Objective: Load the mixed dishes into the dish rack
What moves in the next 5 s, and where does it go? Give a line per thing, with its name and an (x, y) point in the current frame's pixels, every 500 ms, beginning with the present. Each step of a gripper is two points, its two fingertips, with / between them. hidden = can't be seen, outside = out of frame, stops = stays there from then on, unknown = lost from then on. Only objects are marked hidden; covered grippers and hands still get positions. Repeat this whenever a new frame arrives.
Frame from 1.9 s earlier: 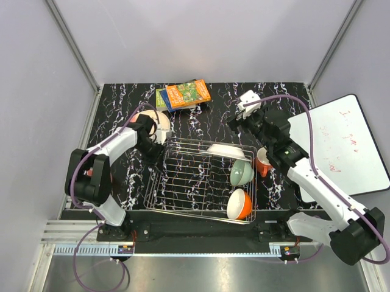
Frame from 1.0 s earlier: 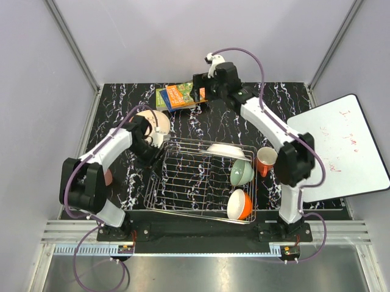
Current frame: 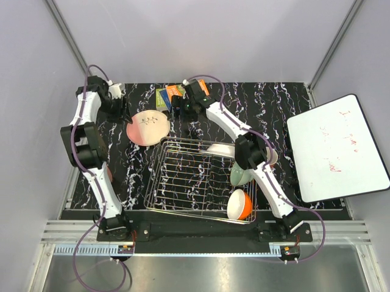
pink and cream plate: (148, 128) (148, 128) (149, 128) (156, 128) (158, 127) (159, 127) (158, 127) (156, 127) (156, 126) (159, 127) (161, 127)
robot's left gripper: (123, 123)/(132, 122) (123, 127)/(132, 126) (127, 129)/(134, 127) (136, 128)/(139, 128) (140, 128)/(142, 128) (139, 128)/(146, 128) (139, 127)/(147, 127) (137, 127)/(145, 126) (136, 123)/(144, 121) (140, 122)/(140, 122) (142, 120)/(142, 120)
robot's right gripper: (169, 120)/(183, 121) (168, 123)/(181, 125) (167, 125)/(180, 128) (167, 125)/(178, 128) (176, 125)/(180, 127) (179, 126)/(179, 126) (180, 127)/(180, 127) (177, 122)/(177, 122) (164, 116)/(164, 116) (175, 112)/(179, 112) (176, 116)/(187, 118)

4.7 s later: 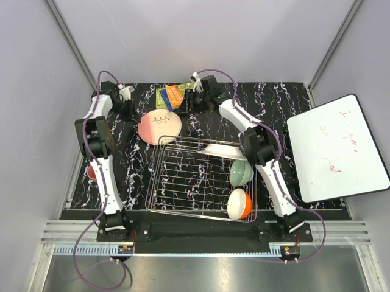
pink and cream plate: (159, 127) (162, 127) (166, 127) (166, 127) (166, 127) (166, 127) (167, 127) (166, 129) (161, 135) (163, 133) (165, 130)
robot's left gripper: (140, 122)/(140, 122) (144, 112)/(144, 112) (146, 112)/(147, 112) (145, 119)/(146, 119) (143, 122)/(150, 122) (147, 121)/(151, 120) (148, 120)/(153, 120) (148, 123)/(148, 123) (143, 129)/(143, 129) (145, 122)/(145, 122) (148, 117)/(148, 117)
robot's right gripper: (177, 112)/(183, 113) (177, 118)/(189, 120) (177, 116)/(188, 119) (177, 109)/(187, 113) (177, 116)/(188, 119) (177, 113)/(188, 115) (180, 111)/(191, 114) (180, 110)/(191, 113) (180, 119)/(190, 123) (175, 121)/(184, 124) (175, 125)/(183, 127)

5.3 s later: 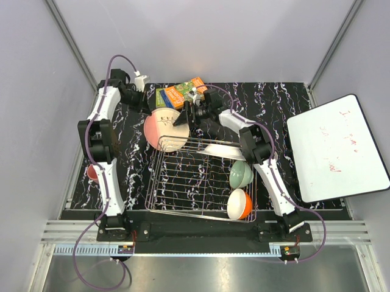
pink and cream plate: (166, 130) (166, 131) (165, 131) (172, 114) (192, 78) (218, 54) (220, 72) (220, 79) (210, 101) (202, 128) (205, 153)
wire dish rack: (202, 179) (202, 179) (202, 179) (202, 179) (202, 179) (202, 179) (202, 179) (200, 176) (194, 170) (186, 164) (186, 163)
white dish: (222, 151) (222, 151) (222, 151) (222, 151) (222, 151) (222, 151) (222, 151) (220, 147) (218, 144) hidden (202, 134)
green bowl: (241, 175) (241, 175) (241, 175) (241, 175) (241, 175) (241, 175) (241, 174) (239, 171) (233, 166) (224, 158) hidden
orange and white bowl: (239, 204) (239, 204) (239, 204) (239, 204) (239, 204) (239, 204) (239, 204) (237, 200) (229, 194) (223, 185) (222, 183)
robot's left gripper: (151, 114)/(151, 114) (152, 114)/(152, 114) (148, 113)/(155, 114) (122, 99)/(136, 99) (157, 119)/(167, 125) (169, 126)/(178, 135) (167, 131)/(175, 141) (168, 137)/(172, 141) (158, 131)/(163, 134) (143, 133)/(149, 135) (138, 140)/(152, 142)
robot's right gripper: (174, 126)/(182, 128) (178, 131)/(178, 132) (177, 132)/(178, 133) (178, 117)/(178, 118) (202, 81)/(204, 81) (230, 58)/(231, 58) (232, 78)/(233, 78) (235, 81)/(236, 81) (220, 107)/(221, 105) (215, 126)/(217, 124) (216, 149)/(216, 147)

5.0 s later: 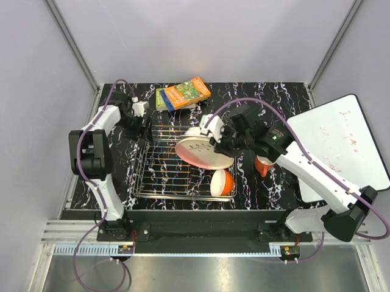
pink and cream plate: (205, 153) (201, 160) (201, 163) (205, 165) (203, 166) stops
pink cup: hidden (100, 173) (100, 173) (100, 173) (100, 173) (100, 173) (100, 173) (100, 174) (100, 175) (108, 137) (149, 107)
robot's left gripper: (138, 140)/(152, 142) (138, 136)/(152, 137) (138, 132)/(153, 133) (138, 131)/(152, 133) (132, 124)/(147, 126) (84, 137)/(105, 142) (79, 175)/(98, 175) (75, 172)/(96, 172) (92, 179)/(95, 179) (96, 125)/(97, 125) (155, 108)/(155, 108)
robot's right gripper: (216, 149)/(216, 147) (208, 155)/(209, 152) (208, 158)/(208, 155) (212, 161)/(213, 157) (214, 164)/(221, 142) (211, 133)/(230, 114) (203, 133)/(222, 119) (202, 131)/(221, 118) (201, 128)/(218, 117) (185, 129)/(204, 116) (176, 109)/(180, 106)

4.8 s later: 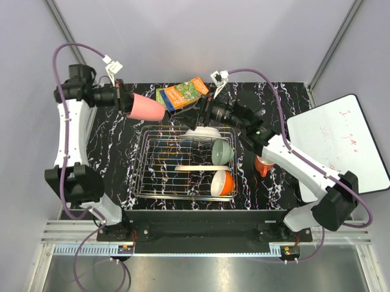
pink and cream plate: (202, 168) (202, 168) (202, 168) (202, 168) (202, 168) (202, 168) (202, 168) (203, 169) (205, 170) (210, 171) (211, 172)
pink cup: (146, 108) (154, 107) (161, 110) (162, 110) (165, 109) (162, 116) (161, 131) (162, 139) (161, 144) stops
wire dish rack: (186, 163) (186, 163) (186, 163) (186, 163) (186, 163) (186, 163) (186, 163) (186, 163) (188, 164) (193, 165) (194, 165)
white dish: (202, 134) (202, 134) (202, 134) (202, 134) (202, 134) (202, 134) (202, 134) (203, 134) (205, 135) (210, 136) (211, 136)
green bowl: (222, 153) (222, 153) (222, 153) (222, 153) (222, 153) (222, 153) (222, 153) (223, 153) (225, 154) (230, 154) (230, 155)
orange and white bowl: (222, 183) (222, 183) (222, 183) (222, 183) (222, 183) (222, 183) (222, 183) (223, 184) (225, 185) (231, 186) (232, 186)
robot's left gripper: (146, 106)/(146, 107) (157, 108)/(157, 108) (165, 111)/(165, 111) (168, 111)/(168, 111) (161, 114)/(162, 116) (123, 130)/(130, 129) (114, 136)/(123, 134) (139, 148)/(144, 148) (143, 151)/(147, 156) (147, 154)/(151, 161) (147, 155)/(151, 161)
robot's right gripper: (173, 116)/(183, 108) (175, 111)/(176, 114) (171, 111)/(170, 115) (166, 113)/(165, 116) (166, 117)/(168, 119) (156, 109)/(169, 104) (164, 143)/(176, 135) (159, 149)/(170, 140) stops

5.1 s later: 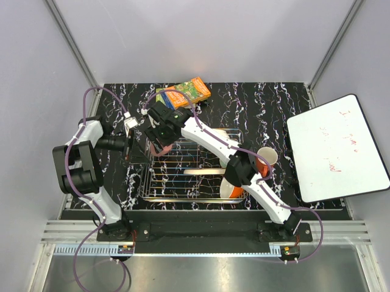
pink cup: (161, 145) (160, 144) (161, 143) (168, 148) stops
robot's left gripper: (147, 155)/(151, 161) (148, 155)/(151, 161) (147, 155)/(151, 161) (146, 154)/(150, 160) (146, 154)/(149, 160) (145, 154)/(148, 160) (143, 151)/(147, 157) (139, 146)/(144, 152) (135, 141)/(140, 147) (133, 142)/(139, 147) (127, 141)/(136, 145)
robot's right gripper: (159, 151)/(170, 143) (157, 148)/(168, 140) (158, 145)/(169, 137) (166, 152)/(176, 143) (163, 153)/(173, 144) (161, 156)/(175, 143) (165, 144)/(180, 130) (238, 116)/(262, 116) (266, 151)/(284, 162) (270, 160)/(285, 173) (276, 161)/(276, 161)

